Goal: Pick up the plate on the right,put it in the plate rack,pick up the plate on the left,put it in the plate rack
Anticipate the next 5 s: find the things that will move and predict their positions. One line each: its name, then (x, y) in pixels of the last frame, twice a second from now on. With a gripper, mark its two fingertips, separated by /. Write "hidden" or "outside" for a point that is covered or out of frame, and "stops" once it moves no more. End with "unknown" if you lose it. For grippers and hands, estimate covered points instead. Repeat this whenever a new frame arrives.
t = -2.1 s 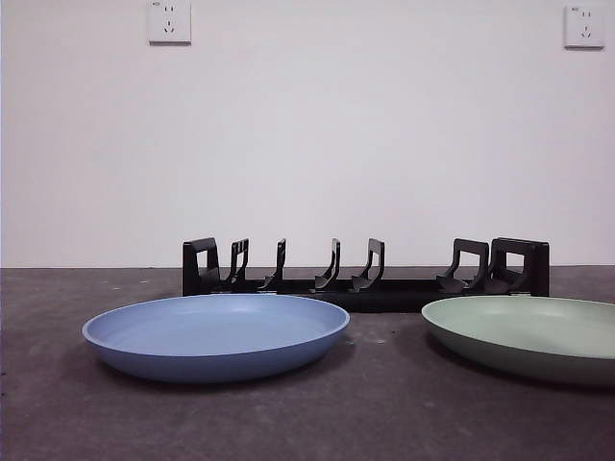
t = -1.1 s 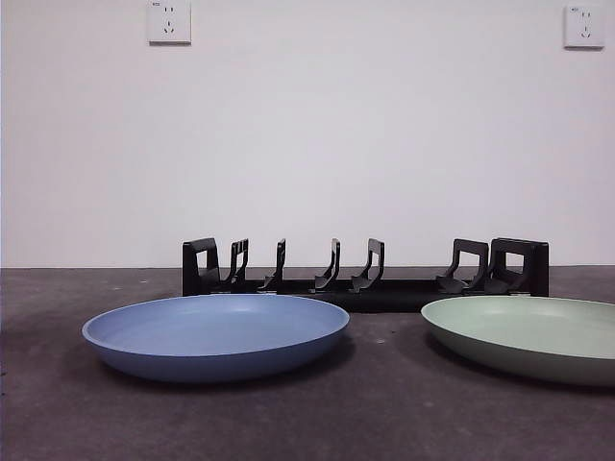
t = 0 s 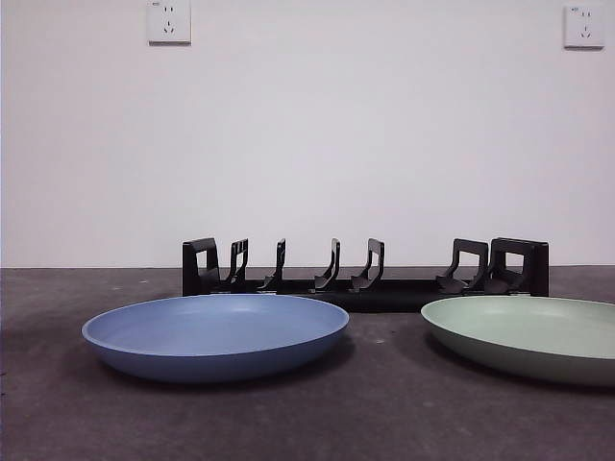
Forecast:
green plate: (546, 338) (546, 338) (546, 338) (546, 338) (546, 338) (543, 338) (538, 317) (523, 204) (473, 67) (401, 6) (390, 6)
left gripper: outside outside outside outside outside (189, 7)/(195, 0) (194, 27)/(204, 0) (194, 28)/(205, 0) outside (242, 33)/(250, 0) (267, 34)/(274, 0)
right gripper: outside outside (612, 156)/(613, 168) (613, 271)/(613, 274) outside outside outside outside (588, 65)/(603, 69) outside outside

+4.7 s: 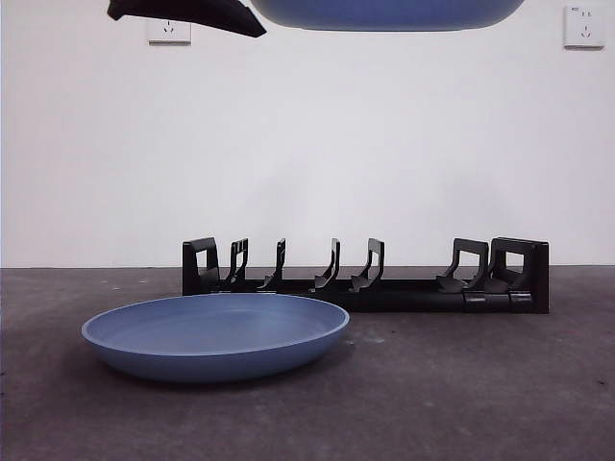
green plate: (388, 4) (391, 7) (390, 15) (388, 20) (377, 10) (357, 0) (313, 2) (278, 13) (278, 86) (273, 166) (270, 213)
left gripper: (261, 35)/(269, 0) (270, 33)/(277, 0) (277, 36)/(279, 4) (284, 43)/(285, 10) (285, 38)/(285, 7) (285, 32)/(284, 3) (292, 20)/(286, 3) outside (294, 68)/(286, 60) (288, 134)/(282, 126) (283, 179)/(270, 179)

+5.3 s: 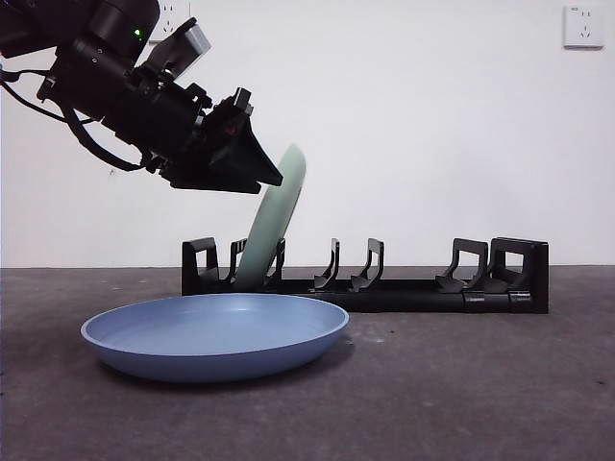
blue plate: (215, 337) (215, 337) (215, 337) (215, 337) (215, 337) (215, 337) (229, 257) (249, 121) (221, 20) (225, 17) (232, 34)
left gripper: (281, 182)/(259, 190) (271, 130)/(248, 142) outside outside (56, 3)/(62, 0) (58, 1)/(66, 0) (76, 22)/(93, 0) (96, 43)/(120, 0) (142, 77)/(159, 0) (170, 37)/(173, 5) (175, 48)/(178, 24)
right gripper: outside outside outside (297, 188)/(381, 213) (287, 279)/(364, 285) (307, 337)/(371, 339) (334, 250)/(355, 249) (356, 104)/(369, 107) (324, 16)/(336, 29) (327, 9)/(340, 52) outside

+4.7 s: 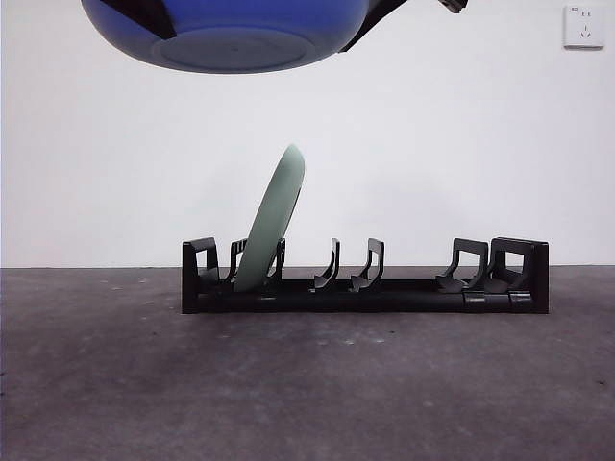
blue plate: (225, 18) (239, 43) (334, 3) (363, 21) (376, 75) (368, 125) (360, 154) (365, 159) (370, 167) (363, 192) (356, 215)
left gripper: (171, 37)/(174, 8) (177, 55)/(181, 34) outside outside (396, 56)/(373, 61) (390, 91)/(366, 93) (384, 128)/(360, 128) (389, 135)/(365, 136) (393, 142)/(369, 144) (387, 168)/(363, 168) (381, 192)/(358, 191)

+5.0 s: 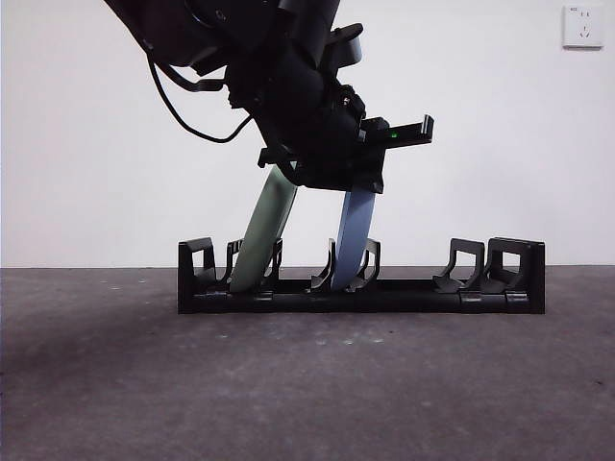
left gripper: (381, 192)/(357, 190) (392, 200)/(358, 200) (402, 190)/(359, 193) (405, 132)/(360, 140) outside outside outside outside outside outside outside

